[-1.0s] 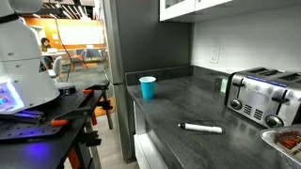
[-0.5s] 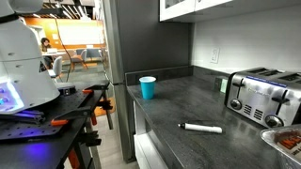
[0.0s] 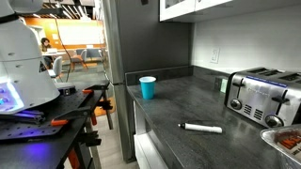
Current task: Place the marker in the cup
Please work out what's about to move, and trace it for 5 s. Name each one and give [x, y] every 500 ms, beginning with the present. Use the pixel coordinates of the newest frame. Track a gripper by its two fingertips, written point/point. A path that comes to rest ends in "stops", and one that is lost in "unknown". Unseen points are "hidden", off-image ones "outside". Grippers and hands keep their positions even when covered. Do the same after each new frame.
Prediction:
gripper: outside/[145, 3] [176, 45]/[174, 45] [204, 91]/[197, 83] [220, 113]/[212, 100] [218, 127]/[210, 113] [216, 129]/[210, 115] [213, 126]/[210, 120] [214, 129]/[209, 119] [223, 136]/[215, 119] [217, 135]/[212, 123] [216, 134]/[214, 129]

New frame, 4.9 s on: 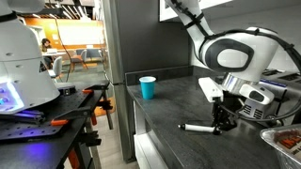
white marker with black cap: [200, 128] [206, 115] [196, 94] [183, 79] [178, 65] [175, 63] [162, 59] [148, 55] [146, 62] [148, 70] [151, 76]
gripper: [216, 134]/[214, 130] [221, 116]/[218, 112] [208, 91]/[203, 89] [190, 73]/[185, 72] [183, 57]/[179, 56] [180, 56]/[176, 55] [166, 49]/[162, 48] [150, 45]/[147, 44] [146, 52]/[143, 52] [151, 61]/[148, 61] [155, 69]/[153, 69]

